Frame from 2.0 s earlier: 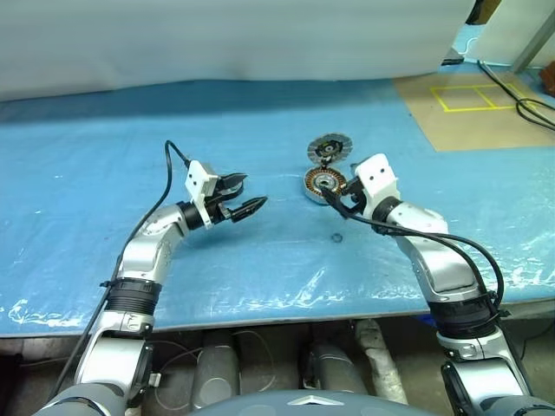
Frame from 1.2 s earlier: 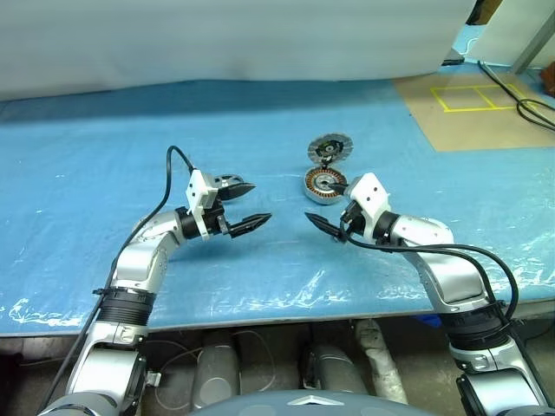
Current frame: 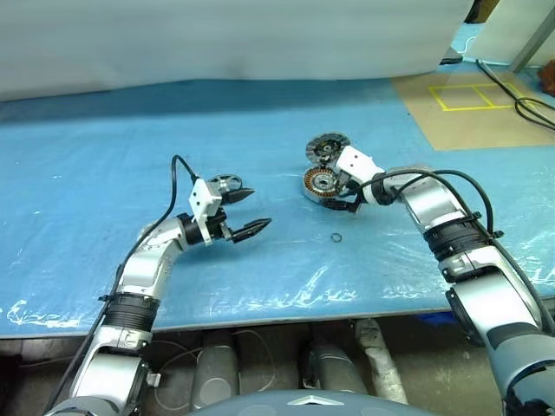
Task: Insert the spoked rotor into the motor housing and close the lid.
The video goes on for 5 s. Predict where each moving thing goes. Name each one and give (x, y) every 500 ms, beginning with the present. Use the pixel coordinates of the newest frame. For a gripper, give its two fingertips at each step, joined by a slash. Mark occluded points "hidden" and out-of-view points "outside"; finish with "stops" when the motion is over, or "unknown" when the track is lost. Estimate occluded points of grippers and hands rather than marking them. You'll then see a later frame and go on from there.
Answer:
motor housing with copper coils: (323, 185) (322, 187) (321, 188) (319, 189) (312, 195) (287, 215) (275, 230) stops
round metal lid: (328, 148) (327, 150) (327, 152) (324, 153) (313, 161) (285, 176) (271, 190) stops
left gripper: (255, 191)/(271, 219) (256, 193)/(273, 223) (257, 195)/(275, 225) (257, 197)/(274, 226) (257, 192)/(276, 220) (244, 202)/(261, 232) (243, 212)/(259, 246) (247, 212)/(263, 246) (249, 212)/(265, 245) (253, 215)/(265, 253) (257, 214)/(267, 253)
right gripper: (317, 202)/(332, 176) (316, 204)/(329, 181) (316, 210)/(327, 185) (312, 216)/(324, 188) (307, 214)/(316, 194) (285, 233)/(291, 213) (273, 253)/(277, 228) (272, 264)/(277, 229) (282, 234)/(285, 198) (304, 237)/(326, 217) (318, 240)/(338, 222)

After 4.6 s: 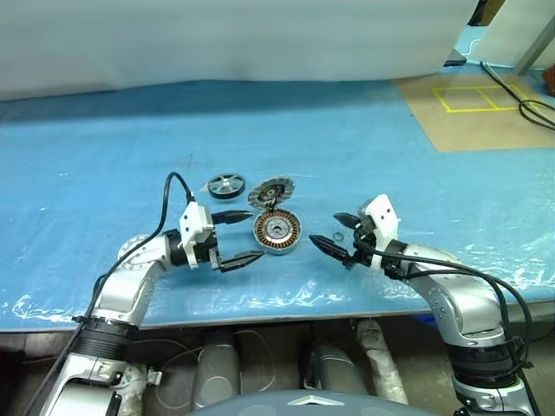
small dark ring: (338, 237) (339, 239) (337, 241) (328, 244) (296, 236) (282, 234) (279, 231) (277, 230) (277, 231) (276, 231) (274, 227)
left gripper: (254, 214)/(265, 252) (257, 215)/(268, 254) (259, 216)/(269, 255) (254, 220)/(264, 258) (250, 224)/(260, 261) (249, 226)/(260, 263) (250, 227)/(263, 264) (252, 227)/(266, 264) (252, 225)/(266, 263) stops
right gripper: (309, 236)/(333, 216) (320, 242)/(339, 224) (328, 246)/(341, 232) (322, 247)/(326, 239) (292, 241)/(296, 231) (279, 239)/(281, 229) (275, 235)/(278, 226) (273, 235)/(277, 222) (272, 233)/(277, 217) (273, 227)/(274, 221) (269, 228)/(271, 223)

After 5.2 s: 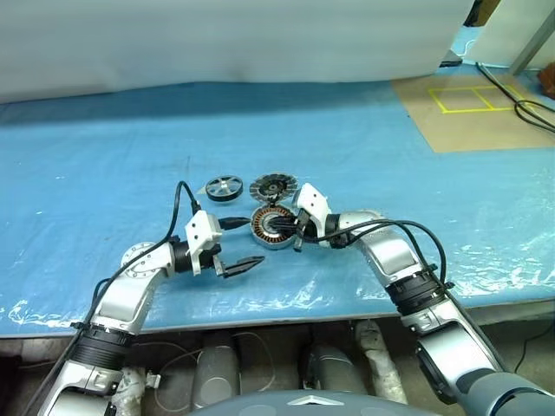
round metal lid: (273, 187) (273, 187) (272, 187) (272, 187) (276, 187) (280, 187) (283, 187) (287, 185) (293, 186) stops
left gripper: (251, 220)/(265, 257) (248, 223)/(262, 259) (247, 225)/(260, 261) (244, 215)/(258, 250) (216, 177)/(235, 206) (205, 143)/(220, 173) (225, 154)/(231, 186) (229, 170)/(234, 192) (225, 175)/(232, 191) (228, 179)/(233, 197) (224, 185)/(228, 198)
right gripper: (268, 225)/(270, 220) (266, 223)/(268, 218) (264, 221)/(266, 217) (267, 203)/(269, 199) (282, 206)/(285, 203) (295, 213)/(298, 209) (298, 215)/(301, 211) (300, 218)/(302, 214) (300, 216)/(303, 212) (295, 197)/(298, 193) (301, 201)/(304, 198)

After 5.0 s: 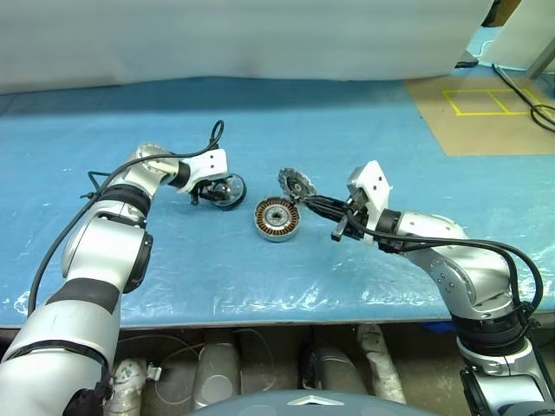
motor housing with copper coils: (277, 219) (278, 219) (278, 219) (276, 219) (271, 219) (267, 218) stops
round metal lid: (297, 187) (298, 187) (298, 187) (296, 186) (288, 185) (284, 184) (282, 184) (280, 184) (273, 180) (284, 183) (280, 182)
spoked rotor: (227, 191) (234, 184) (241, 176) (238, 177) (232, 184) (230, 190) (244, 199) (258, 208) (259, 205) (265, 214) (263, 214)
left gripper: (224, 185)/(228, 198) (232, 177)/(236, 190) (240, 170)/(243, 182) (236, 169)/(238, 182) (231, 176)/(232, 189) (230, 182)/(230, 196) (243, 190)/(242, 204) (257, 199)/(254, 212) (262, 197)/(256, 209) (260, 195)/(254, 218) (219, 121)/(225, 142)
right gripper: (301, 201)/(304, 198) (304, 216)/(307, 213) (306, 232)/(310, 228) (304, 226)/(308, 222) (297, 225)/(300, 222) (300, 231)/(304, 227) (306, 233)/(309, 230) (312, 236)/(315, 233) (312, 236)/(316, 232) (312, 235)/(316, 231) (294, 219)/(296, 216)

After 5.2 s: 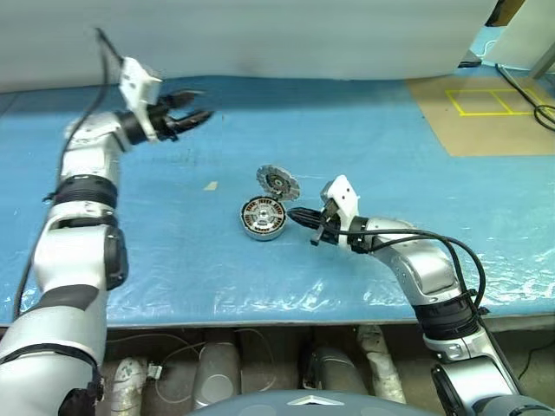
motor housing with copper coils: (264, 218) (260, 218) (257, 218) (257, 218) (257, 218) (255, 219) (250, 221) (224, 244) stops
round metal lid: (278, 182) (275, 182) (270, 182) (271, 182) (271, 182) (268, 183) (263, 185) (239, 207) (239, 207) (239, 207) (224, 223)
spoked rotor: (263, 214) (260, 214) (256, 215) (257, 215) (257, 215) (255, 215) (250, 217) (224, 240) stops
left gripper: (202, 92)/(213, 112) (179, 189)/(190, 203) (228, 204)/(235, 224) (232, 204)/(239, 225) (232, 202)/(238, 224) (231, 203)/(237, 225) (228, 205)/(235, 226) (219, 203)/(222, 224) (203, 197)/(212, 213) (196, 198)/(206, 213) (189, 205)/(199, 219)
right gripper: (286, 213)/(289, 210) (261, 208)/(264, 204) (251, 213)/(254, 209) (248, 211)/(250, 207) (276, 202)/(279, 198) (289, 213)/(292, 209) (266, 205)/(269, 201) (243, 227)/(245, 223) (279, 211)/(282, 209) (249, 194)/(251, 191) (228, 219)/(231, 215)

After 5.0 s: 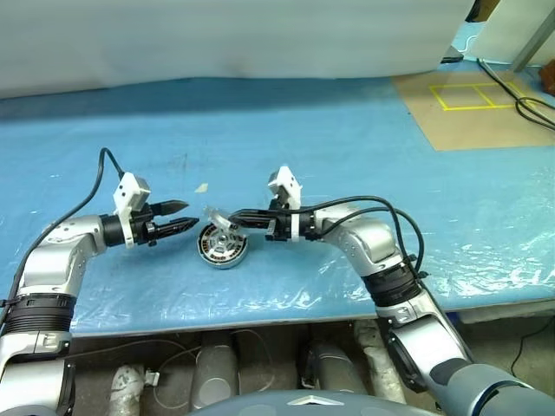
motor housing with copper coils: (223, 244) (221, 244) (222, 244) (221, 244) (223, 245) (223, 244) (224, 244) (228, 239) (229, 235) stops
round metal lid: (224, 223) (220, 240) (222, 238) (221, 240) (223, 242) (223, 241) (224, 240) (228, 236) (229, 230) stops
left gripper: (189, 205)/(199, 219) (179, 212)/(191, 228) (187, 241)/(193, 263) (196, 248)/(201, 272) (198, 244)/(203, 267) (198, 241)/(203, 264) (199, 246)/(204, 270) (197, 242)/(202, 264) (194, 239)/(200, 261) (196, 237)/(202, 259) (199, 236)/(205, 258)
right gripper: (228, 219)/(231, 215) (221, 237)/(224, 232) (226, 238)/(229, 231) (212, 250)/(220, 223) (213, 252)/(220, 222) (214, 257)/(220, 218) (213, 253)/(219, 220) (218, 247)/(224, 217) (217, 240)/(224, 211) stops

